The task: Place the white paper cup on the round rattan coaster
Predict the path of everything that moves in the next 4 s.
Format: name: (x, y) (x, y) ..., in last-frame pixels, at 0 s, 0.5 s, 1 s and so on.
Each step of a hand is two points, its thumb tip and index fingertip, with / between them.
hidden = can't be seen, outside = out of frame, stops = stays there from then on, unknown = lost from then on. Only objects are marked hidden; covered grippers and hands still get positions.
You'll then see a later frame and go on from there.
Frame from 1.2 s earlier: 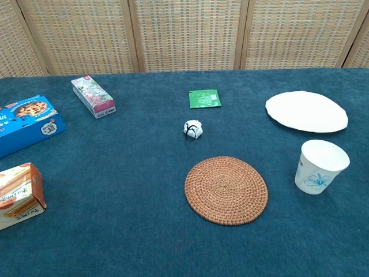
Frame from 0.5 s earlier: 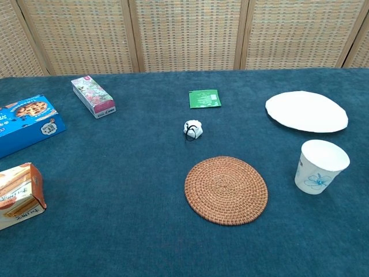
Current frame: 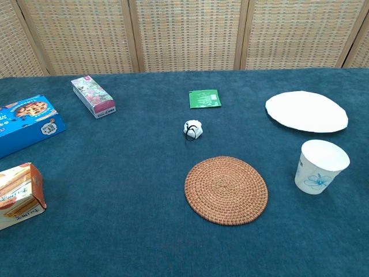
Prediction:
white paper cup: (321, 166) (321, 166) (321, 166) (321, 166) (317, 168) (290, 165) (250, 162) (231, 170) (235, 169)
five-fingered robot hand: outside outside (345, 175)/(310, 121) (338, 183)/(303, 136) (336, 186)/(309, 149) (304, 181)/(287, 150) (265, 177)/(249, 146) (246, 184)/(229, 153) (282, 169)/(251, 113)

